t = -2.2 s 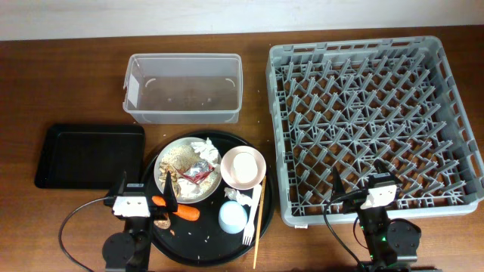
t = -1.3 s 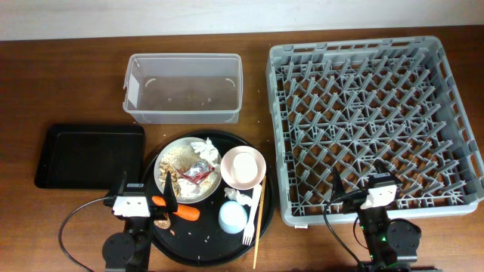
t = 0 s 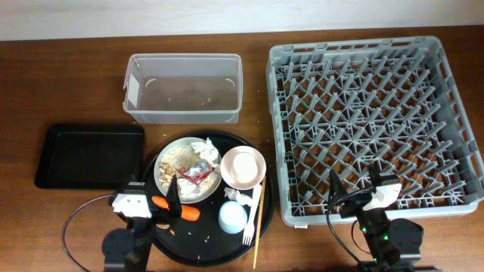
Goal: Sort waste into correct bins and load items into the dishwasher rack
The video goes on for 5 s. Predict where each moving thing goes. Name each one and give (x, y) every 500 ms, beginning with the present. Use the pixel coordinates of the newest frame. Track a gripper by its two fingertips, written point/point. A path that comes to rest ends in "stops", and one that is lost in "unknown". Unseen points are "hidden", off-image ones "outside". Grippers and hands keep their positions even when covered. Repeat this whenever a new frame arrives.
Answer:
red foil wrapper: (197, 172) (197, 172) (197, 172) (194, 150) (198, 106) (196, 98) stops
large crumpled napkin: (206, 152) (206, 152) (206, 152) (207, 154) (206, 153) hidden (209, 155) (209, 155) (209, 155) (210, 150) (207, 129)
robot's left gripper: (134, 175)/(174, 177) (132, 173)/(172, 170) (154, 170)/(189, 165) (187, 161)/(187, 161) (171, 93)/(205, 91) (193, 152)/(223, 152) (202, 155)/(218, 155) (210, 156)/(210, 156) (205, 142)/(205, 142) (204, 163)/(213, 163) (207, 145)/(207, 145)
robot's right gripper: (332, 171)/(368, 166) (335, 179)/(372, 181) (335, 186)/(373, 192) stops

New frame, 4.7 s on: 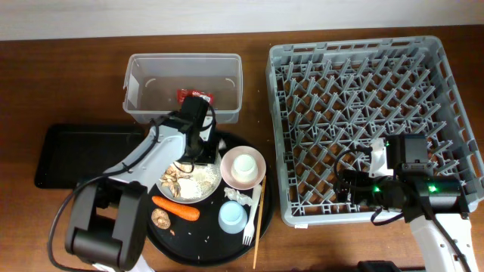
large crumpled napkin: (210, 147) (206, 118) (201, 102) (199, 104) stops
small white paper scrap: (189, 187) (189, 187) (189, 187) hidden hidden hidden hidden hidden (189, 110) stops
robot's left gripper: (209, 160)/(209, 160) (206, 100)/(206, 100) (172, 116)/(207, 118) (180, 185)/(206, 183) (183, 193)/(200, 190) (189, 192)/(189, 192) (189, 93)/(189, 93) (155, 168)/(195, 165) (164, 192)/(202, 183) (133, 193)/(169, 176) (120, 195)/(154, 174)
robot's right gripper: (335, 187)/(372, 194) (335, 187)/(372, 194) (335, 187)/(372, 194) (335, 187)/(372, 194) (335, 187)/(372, 194) (335, 188)/(372, 195) (335, 188)/(372, 195) (335, 188)/(372, 195) (335, 188)/(372, 195) (304, 184)/(340, 181) (242, 175)/(275, 160)

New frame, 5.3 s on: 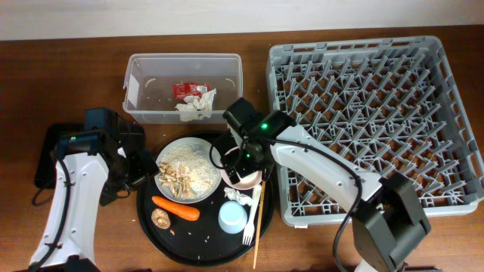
white cup: (244, 166) (249, 149) (254, 131) (401, 141) (454, 159) (453, 163) stops
robot's right gripper: (230, 175)/(261, 160) (234, 171)/(253, 162) (259, 132)/(282, 125) (423, 121)/(448, 134) (465, 149)/(482, 169) (451, 148)/(472, 169) (421, 140)/(449, 163) (264, 179)/(291, 163) (220, 218)/(247, 196) (218, 223)/(242, 205) (226, 223)/(244, 211)

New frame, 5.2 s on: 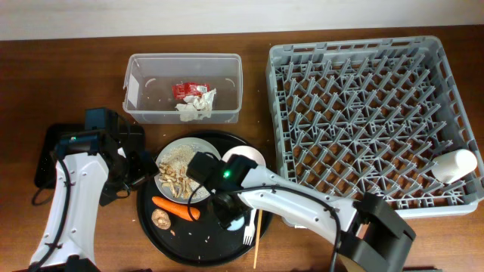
light blue cup: (232, 216) (290, 131) (438, 117) (445, 123) (438, 125) hidden (436, 125) (436, 124) stops
pink bowl: (243, 168) (243, 168) (243, 168) (243, 168) (243, 168) (243, 168) (243, 168) (243, 169) (245, 166) (260, 130) (360, 79)
crumpled white tissue: hidden (237, 200) (237, 200) (237, 200) (237, 200) (237, 200) (237, 200) (237, 202) (237, 208) stops
robot's right gripper: (224, 219)/(242, 206) (295, 125)/(319, 123) (443, 107)/(466, 120) (438, 115)/(458, 127) (421, 111)/(450, 130) (340, 127)/(369, 128) (250, 168)/(273, 153) (245, 170)/(265, 157) (252, 167)/(257, 163) (268, 125)/(268, 125) (383, 80)/(383, 79)

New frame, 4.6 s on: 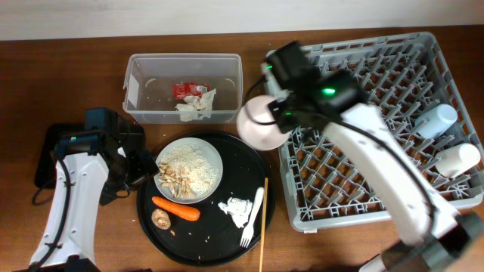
pink bowl: (263, 122) (384, 68) (465, 49) (446, 62) (415, 68) (397, 76) (379, 86) stops
robot's left gripper: (119, 195)/(154, 173) (119, 195)/(154, 173) (119, 195)/(154, 174) (119, 195)/(154, 174) (119, 194)/(153, 173) (119, 193)/(153, 171) (119, 193)/(153, 172) (119, 193)/(153, 172) (119, 193)/(153, 172) (167, 164)/(204, 159) (215, 161)/(241, 160)
robot's right gripper: (290, 110)/(290, 110) (401, 70)/(402, 70) outside (444, 73)/(444, 73) (417, 79)/(418, 79) (370, 92)/(389, 91) (370, 88)/(411, 95) (307, 137)/(346, 138) (231, 185)/(260, 174) (309, 155)/(348, 161) (326, 160)/(365, 166)

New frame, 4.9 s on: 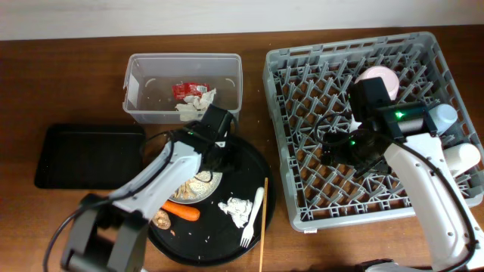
grey plate with food scraps: (188, 170) (189, 169) (188, 171) (187, 172) (186, 173) (186, 173) (181, 173) (173, 172) (164, 169) (136, 157) (111, 146)
round black tray: (206, 198) (206, 198) (206, 198) (206, 198) (206, 198) (206, 198) (199, 202) (194, 203) stops
orange carrot: (177, 209) (176, 208) (176, 208) (178, 211) (178, 212) (178, 212) (168, 212) (163, 212) stops
brown food lump: (161, 219) (160, 217) (160, 218) (163, 223) (164, 224) (164, 224) hidden (145, 221) stops
crumpled white tissue: (237, 211) (236, 212) (236, 211) (238, 209) (238, 207) (238, 207) (227, 216) (223, 219) stops
white plastic fork: (253, 218) (251, 220) (252, 218) (254, 214) (255, 212) (255, 212) (243, 224) (238, 228) stops
wooden chopstick: (263, 225) (262, 227) (262, 226) (265, 221) (266, 218) (266, 218) (253, 231) (248, 235) stops
robot's left gripper: (211, 163)/(239, 162) (220, 163)/(234, 163) (219, 169)/(224, 169) (212, 167)/(223, 167) (210, 162)/(223, 162) (215, 166)/(220, 166) (216, 171)/(216, 171) (207, 174)/(207, 174) (200, 170)/(200, 170) (169, 151)/(169, 151) (143, 132)/(143, 132)

